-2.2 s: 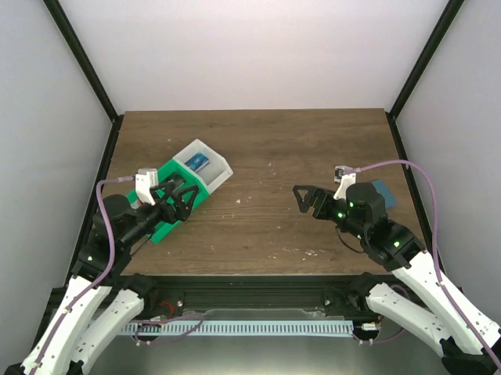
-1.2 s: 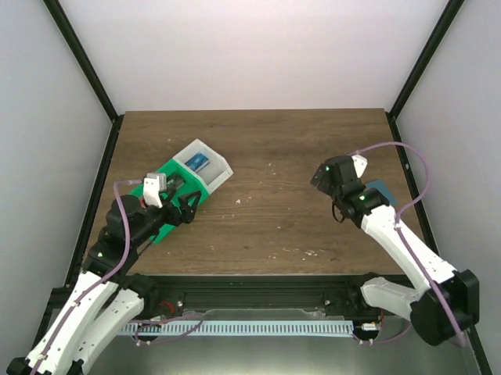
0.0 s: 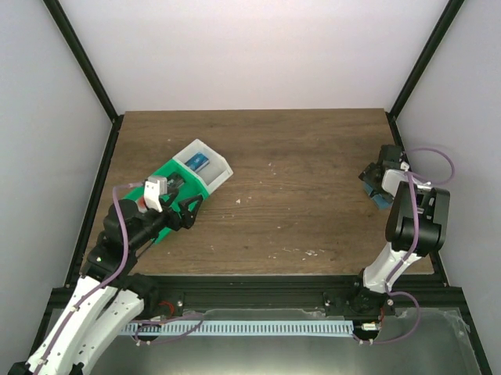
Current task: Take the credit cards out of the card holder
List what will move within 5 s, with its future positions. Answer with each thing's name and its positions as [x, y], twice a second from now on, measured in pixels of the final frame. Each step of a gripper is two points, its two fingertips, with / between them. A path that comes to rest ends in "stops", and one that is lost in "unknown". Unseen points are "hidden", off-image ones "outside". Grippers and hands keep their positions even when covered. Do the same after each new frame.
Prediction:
blue card holder: [380, 195] [377, 192] [361, 188] [333, 190] [318, 196] [315, 199] [310, 207] [301, 217] [284, 223] [281, 223] [278, 222]
robot's left gripper: [176, 188]/[200, 195] [177, 188]/[201, 195] [177, 188]/[201, 196] [178, 188]/[202, 196] [178, 188]/[203, 196] [178, 188]/[202, 195] [179, 188]/[203, 195] [179, 188]/[203, 195] [180, 188]/[204, 195] [183, 190]/[204, 195] [198, 194]/[212, 196]
robot's right gripper: [378, 173]/[396, 191] [376, 173]/[394, 187] [355, 170]/[372, 180] [324, 172]/[342, 178] [302, 183]/[324, 187] [311, 176]/[325, 178] [318, 185]/[332, 188] [307, 201]/[320, 205] [288, 218]/[299, 220] [291, 217]/[294, 217] [289, 215]/[290, 215]

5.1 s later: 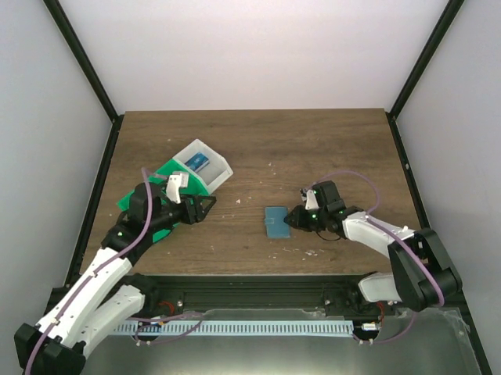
blue card holder: [277, 222] [277, 222] [275, 221] [274, 221] [272, 219] [269, 221] [267, 230] [265, 235] [265, 236] [262, 237] [259, 239]
robot's left gripper: [201, 195]/[214, 197] [238, 209]/[241, 209] [261, 218]/[261, 218] [262, 227]/[262, 227] [262, 227]/[262, 227] [264, 233]/[264, 233] [267, 237]/[267, 237] [250, 238]/[254, 237] [241, 233]/[251, 230] [236, 239]/[243, 237] [238, 239]/[244, 235]
robot's right gripper: [288, 213]/[292, 214] [284, 215]/[292, 217] [282, 215]/[292, 219] [279, 215]/[289, 219] [276, 207]/[284, 211] [274, 207]/[279, 212] [261, 202]/[265, 207] [266, 208]/[274, 212] [272, 211]/[284, 214] [262, 227]/[273, 227] [260, 218]/[270, 217]

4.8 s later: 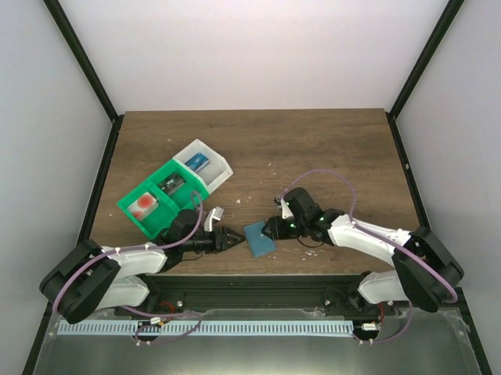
blue card holder: [259, 239] [259, 239] [256, 241] [255, 241] [251, 242] [241, 245] [236, 245] [236, 245] [237, 245] stops
robot's left gripper: [238, 239]/[244, 236] [236, 238]/[242, 235] [234, 241]/[240, 237] [233, 244]/[239, 239] [231, 244]/[238, 240] [228, 244]/[238, 239] [221, 239]/[232, 237] [221, 240]/[229, 238] [224, 239]/[224, 239] stops
robot's right gripper: [264, 222]/[274, 222] [256, 223]/[264, 221] [253, 227]/[261, 225] [257, 225]/[258, 225] [254, 225]/[254, 225] [251, 227]/[251, 227] [245, 224]/[245, 224] [244, 224]/[244, 224] [249, 226]/[249, 226] [264, 231]/[274, 232] [255, 223]/[266, 224]

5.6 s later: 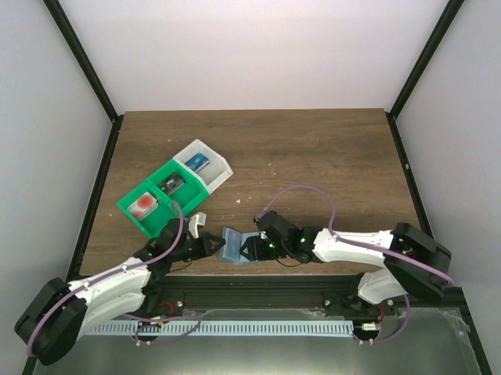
robot's right gripper: [240, 241]/[252, 241] [249, 242]/[257, 242] [253, 239]/[259, 239] [256, 233]/[267, 233] [257, 238]/[261, 237] [258, 239]/[258, 239] [257, 234]/[261, 234] [244, 240]/[255, 239] [230, 237]/[248, 236] [233, 240]/[251, 238] [245, 235]/[263, 234]

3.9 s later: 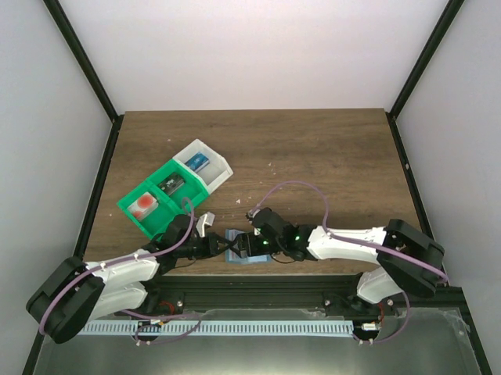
robot's left gripper: [231, 242]/[232, 242] [231, 242]/[232, 241] [231, 242]/[232, 242] [231, 243]/[232, 243] [228, 235]/[237, 233] [230, 228]/[239, 225] [238, 242]/[247, 239] [242, 245]/[249, 243] [246, 237]/[252, 235] [246, 243]/[253, 241] [245, 242]/[253, 240]
robot's right gripper: [230, 236]/[248, 235] [233, 241]/[251, 239] [242, 236]/[260, 235] [255, 232]/[272, 231] [252, 228]/[260, 228] [254, 235]/[261, 235] [256, 237]/[261, 237] [257, 237]/[261, 238] [257, 238]/[262, 238] stops

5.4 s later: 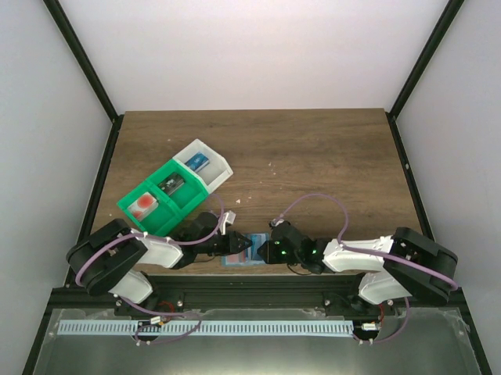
blue VIP credit card: [257, 248] [255, 247] [247, 237] [242, 232] [237, 227] [239, 227] [240, 230] [243, 230] [244, 220] [255, 220] [251, 224]
robot's left gripper: [247, 242]/[252, 241] [249, 242]/[249, 242] [243, 234]/[243, 234] [226, 219]/[226, 219] [229, 223]/[229, 223] [230, 224]/[230, 224] [232, 226]/[232, 226] [230, 230]/[233, 223] [223, 220]/[231, 215] [229, 224]/[232, 221] [233, 228]/[233, 225]
robot's right gripper: [259, 241]/[264, 241] [259, 241]/[264, 241] [262, 242]/[267, 242] [254, 227]/[261, 224] [243, 234]/[251, 218] [247, 232]/[254, 216] [247, 234]/[252, 223] [255, 225]/[255, 225] [260, 215]/[260, 215] [273, 216]/[273, 216] [270, 217]/[270, 217]

